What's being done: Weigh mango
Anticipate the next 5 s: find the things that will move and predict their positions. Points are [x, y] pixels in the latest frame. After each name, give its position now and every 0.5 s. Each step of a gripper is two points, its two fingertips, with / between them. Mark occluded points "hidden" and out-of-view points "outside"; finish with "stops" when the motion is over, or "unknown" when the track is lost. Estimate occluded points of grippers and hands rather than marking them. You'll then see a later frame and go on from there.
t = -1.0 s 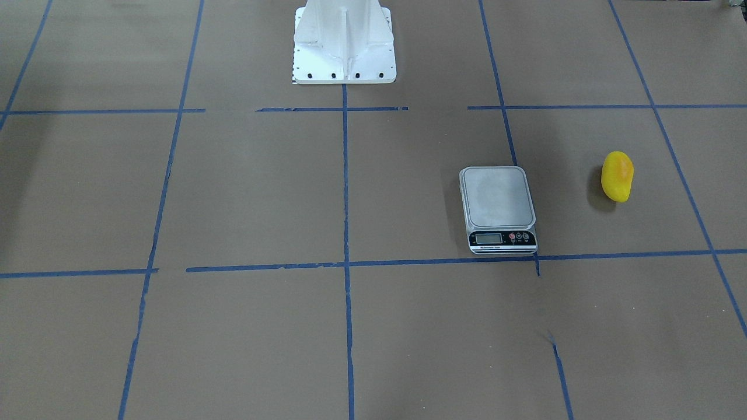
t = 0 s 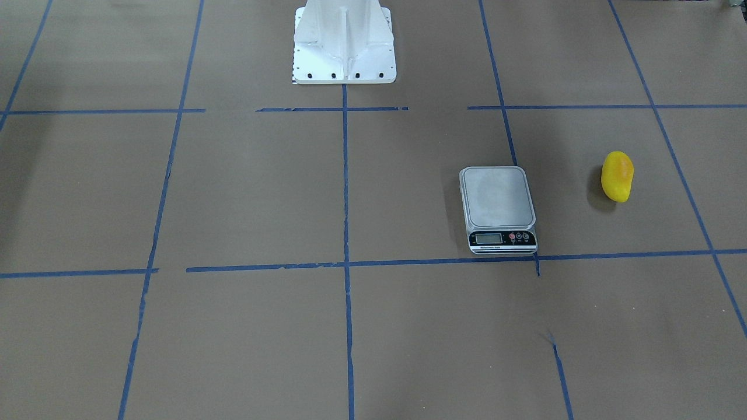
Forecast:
yellow mango: [617, 176] [617, 176] [617, 176] [617, 176] [617, 176] [619, 179] [619, 182] [579, 190] [540, 198] [512, 203] [510, 203]
robot's left gripper: outside outside [734, 200]/[689, 185] [663, 190]/[623, 178] [638, 182]/[601, 171] [638, 185]/[600, 175] [628, 185]/[602, 179] [594, 193]/[567, 190] [528, 204]/[500, 207] [522, 202]/[495, 206] [520, 202]/[493, 206]

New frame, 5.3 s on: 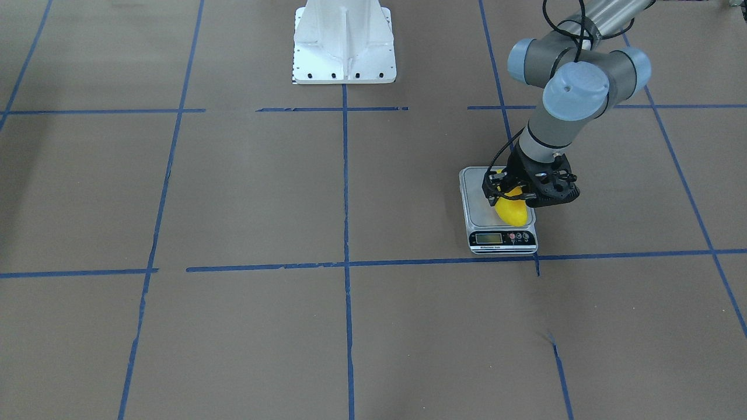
robot's left gripper: [518, 201]/[491, 205] [519, 199]/[490, 204] [530, 194]/[490, 199] [610, 198]/[566, 199] outside outside outside outside outside outside outside

